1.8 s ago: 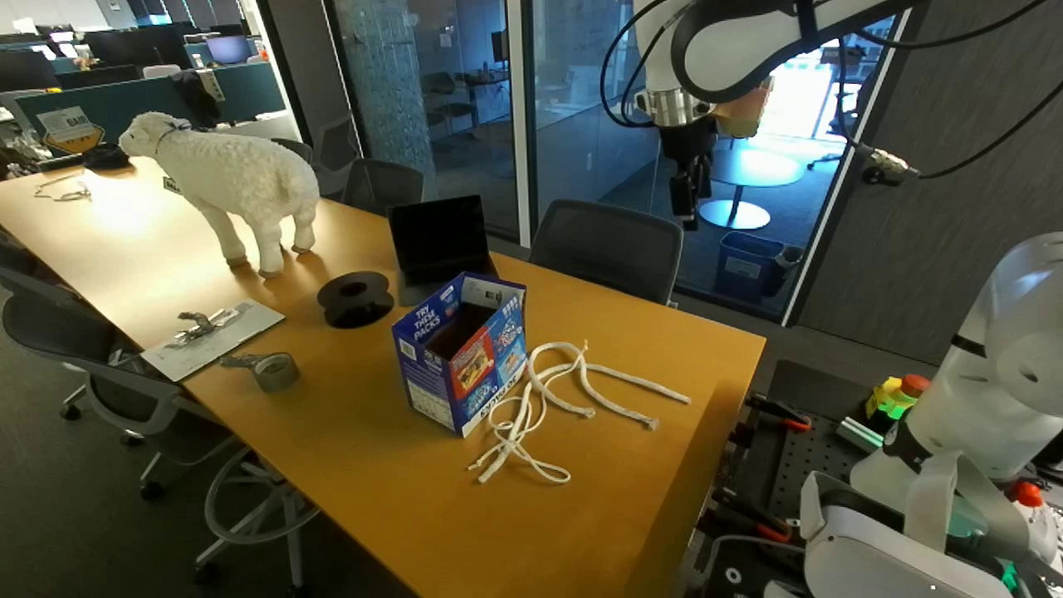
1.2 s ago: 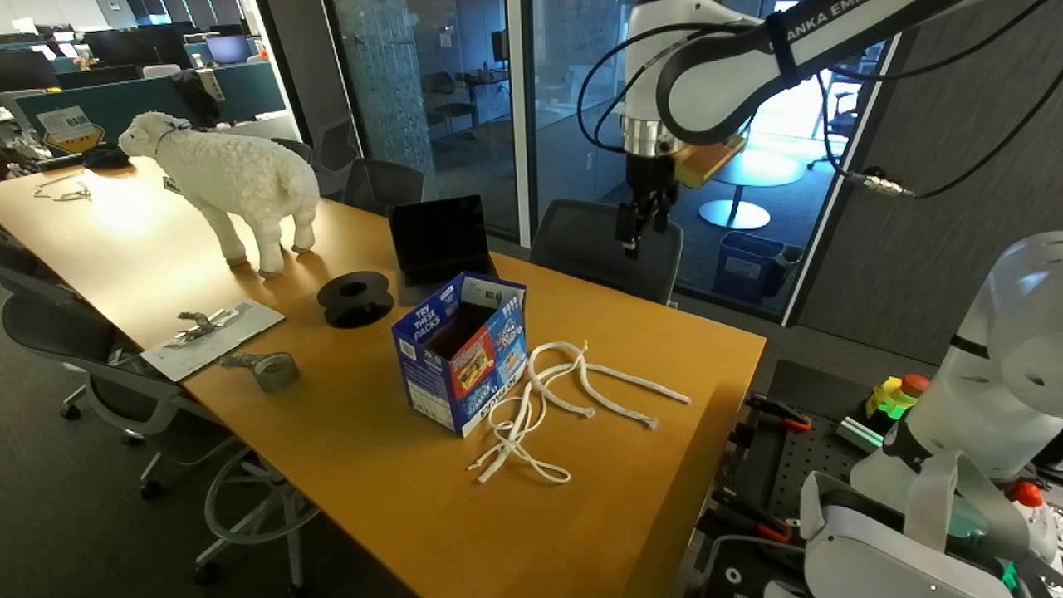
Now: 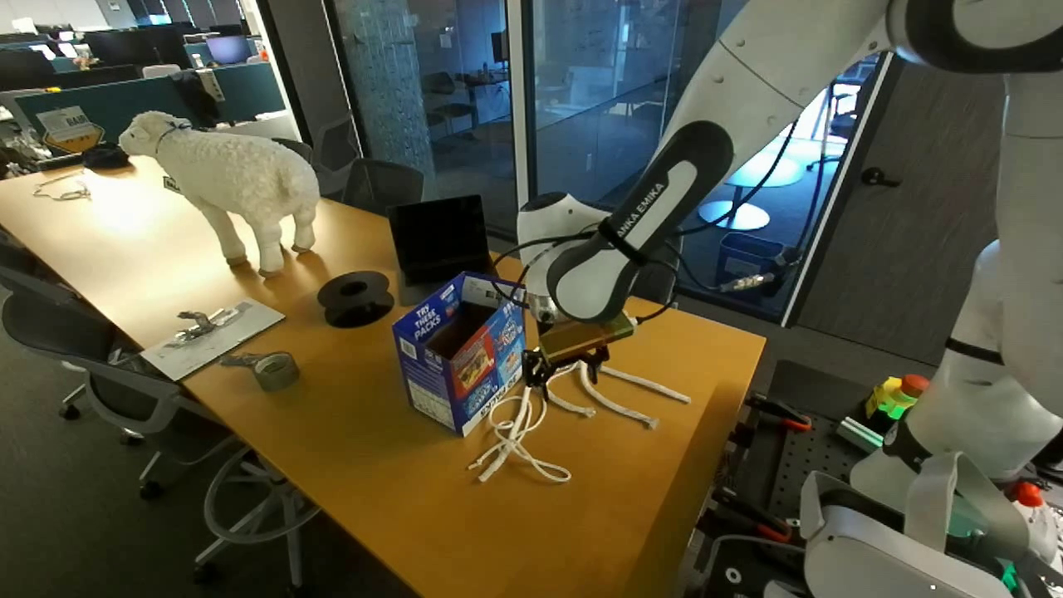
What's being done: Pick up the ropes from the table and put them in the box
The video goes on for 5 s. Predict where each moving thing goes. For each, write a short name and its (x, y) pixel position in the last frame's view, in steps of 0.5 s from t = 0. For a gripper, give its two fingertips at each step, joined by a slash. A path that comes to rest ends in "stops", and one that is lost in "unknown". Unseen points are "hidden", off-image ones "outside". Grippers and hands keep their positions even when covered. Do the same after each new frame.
long thick white rope: (565, 400) (565, 400) (565, 400) (565, 400) (565, 400) (565, 400) (566, 400) (568, 398) (572, 394) (579, 372) (560, 322)
thin white rope: (525, 427) (525, 427) (525, 427) (525, 427) (525, 427) (525, 427) (526, 427) (528, 424) (532, 416) (539, 373) (537, 300)
gripper: (592, 380)/(549, 397) (561, 411)/(515, 418) (547, 438)/(501, 444) (546, 450)/(502, 456) (548, 445)/(505, 450) (545, 438)/(503, 444) (542, 432)/(500, 437) (529, 437)/(504, 440) (520, 434)/(515, 435) (531, 378)/(527, 379) (531, 276)/(526, 276)

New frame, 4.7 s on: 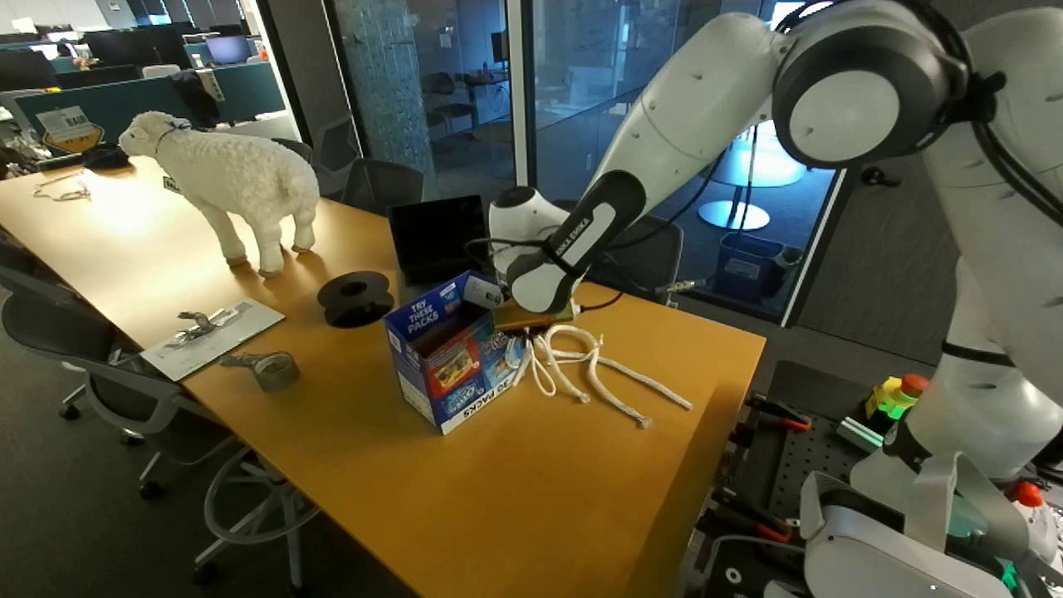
long thick white rope: (583, 360) (549, 303) (528, 208) (507, 121) (469, 198) (431, 274) (444, 320) (470, 342) (492, 358) (505, 365) (513, 369)
thin white rope: (541, 350) (535, 274) (520, 191) (502, 118) (460, 192) (418, 266) (425, 294) (444, 304) (460, 313) (471, 320) (478, 327)
gripper: (531, 344)/(526, 345) (533, 240)/(528, 240) (522, 127)/(516, 126) (496, 22)/(490, 19) (448, 48)/(441, 45) (389, 191)/(383, 188) (400, 240)/(394, 238) (428, 255)/(423, 254) (450, 290)/(446, 289) (460, 300)/(456, 299) (469, 312)/(465, 311)

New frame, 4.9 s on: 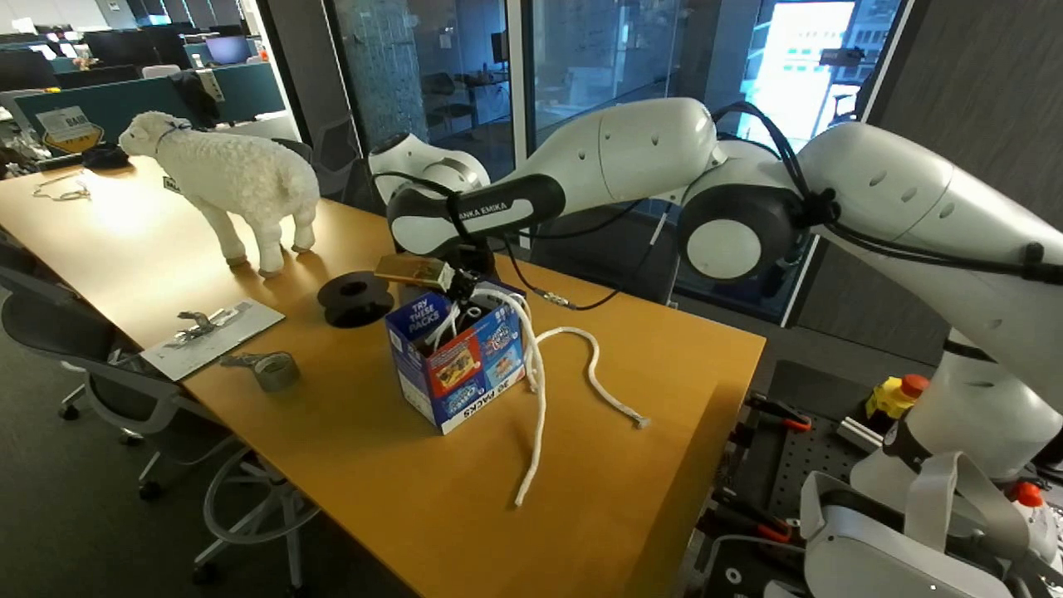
gripper: (467, 308)/(463, 308) (475, 311)/(459, 310) (483, 249)/(442, 253) (517, 192)/(472, 205) (546, 208)/(507, 223) (584, 268)/(552, 284) (628, 330)/(600, 347) (629, 350)/(600, 364) (622, 338)/(591, 347) stops

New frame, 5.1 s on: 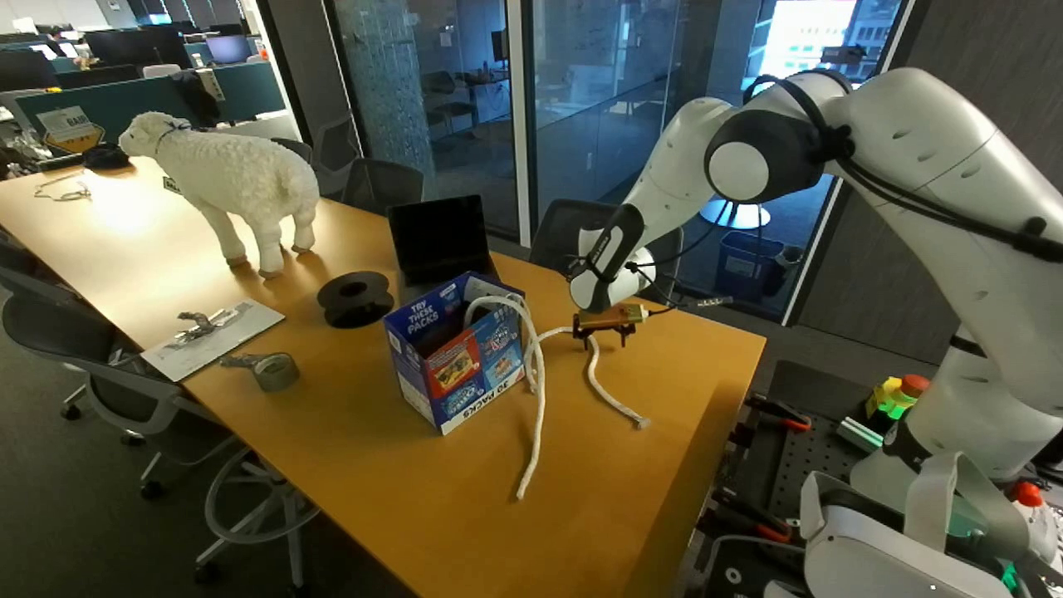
thin white rope: (482, 336) (482, 336) (482, 336) (482, 336) (482, 335) (483, 331) (485, 321) (488, 305) (473, 326) hidden hidden
short thick white rope: (578, 370) (578, 370) (578, 370) (581, 369) (575, 359) (554, 308) (530, 245) (502, 173) (442, 186) (390, 259) (384, 284)
gripper: (623, 344)/(589, 348) (623, 346)/(589, 347) (613, 348)/(594, 348) (604, 348)/(600, 348) (595, 335)/(592, 335) (566, 278)/(562, 278) (542, 200)/(537, 201) (512, 111)/(507, 111) (454, 120)/(448, 118) (403, 197)/(397, 196) (395, 227)/(390, 227)

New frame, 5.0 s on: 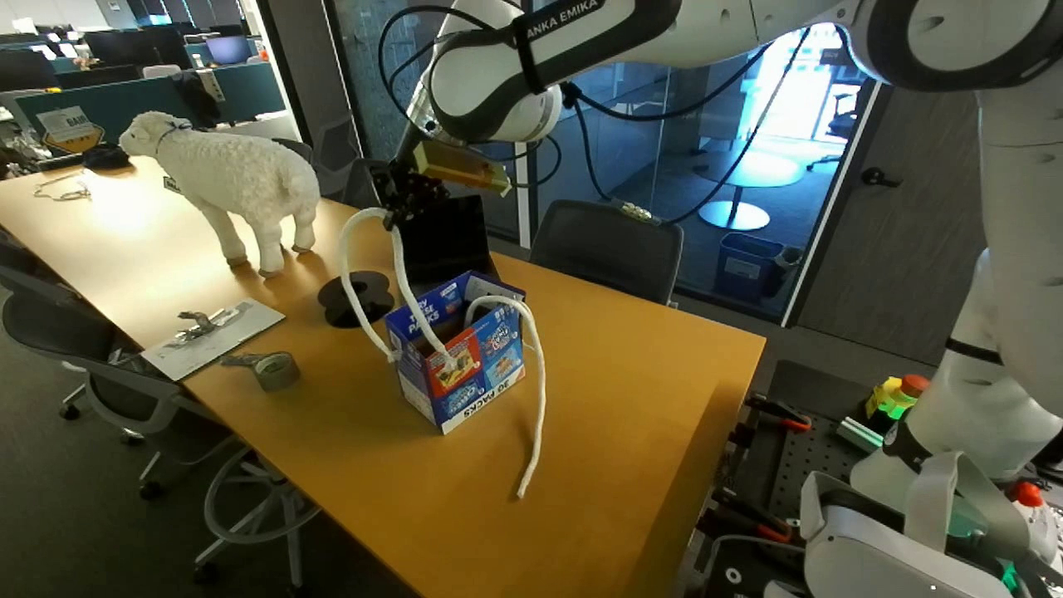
short thick white rope: (384, 284) (399, 237) (412, 242) (419, 252) (414, 264) (408, 251) (399, 259) (395, 269) (402, 264) (415, 267) (421, 289)
gripper: (395, 227)/(390, 227) (412, 182)/(407, 181) (425, 179)/(420, 178) (425, 202)/(420, 201) (413, 213)/(409, 213) (407, 198)/(403, 198) (395, 211)/(391, 211) (399, 231)/(395, 231) (406, 220)/(403, 220) (424, 226)/(422, 224) (436, 254)/(435, 253)

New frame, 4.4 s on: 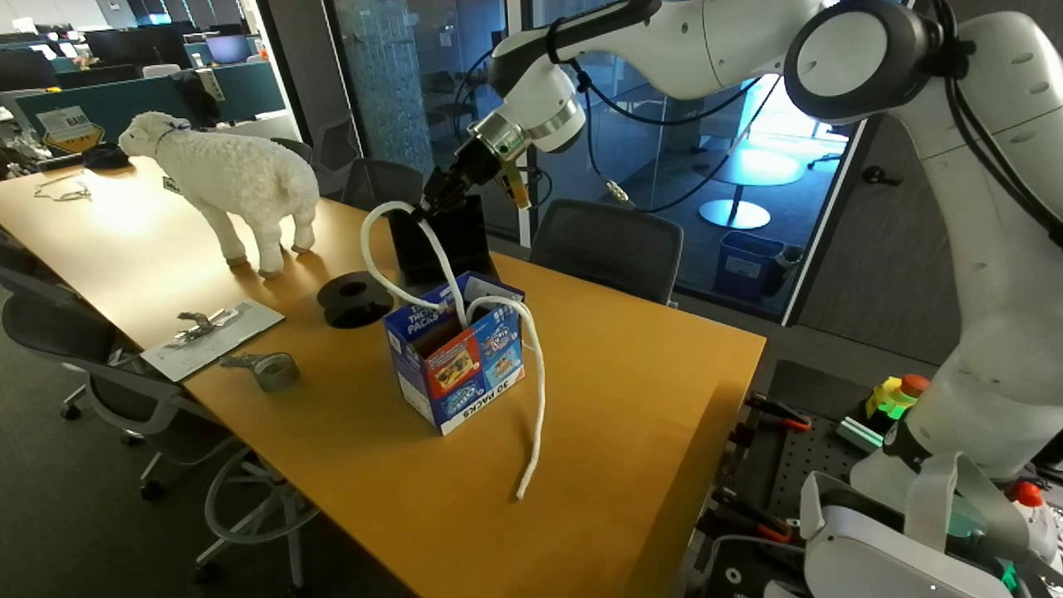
short thick white rope: (414, 262) (420, 284) (426, 306) hidden hidden hidden hidden hidden hidden hidden hidden
gripper: (420, 222)/(417, 221) (435, 248)/(434, 247) (435, 277)/(434, 276) (442, 301)/(440, 302) (464, 292)/(451, 300) (496, 254)/(475, 270) (544, 273)/(521, 291) (564, 312)/(536, 330) (549, 332)/(521, 349) (545, 328)/(517, 345) (528, 322)/(503, 339)

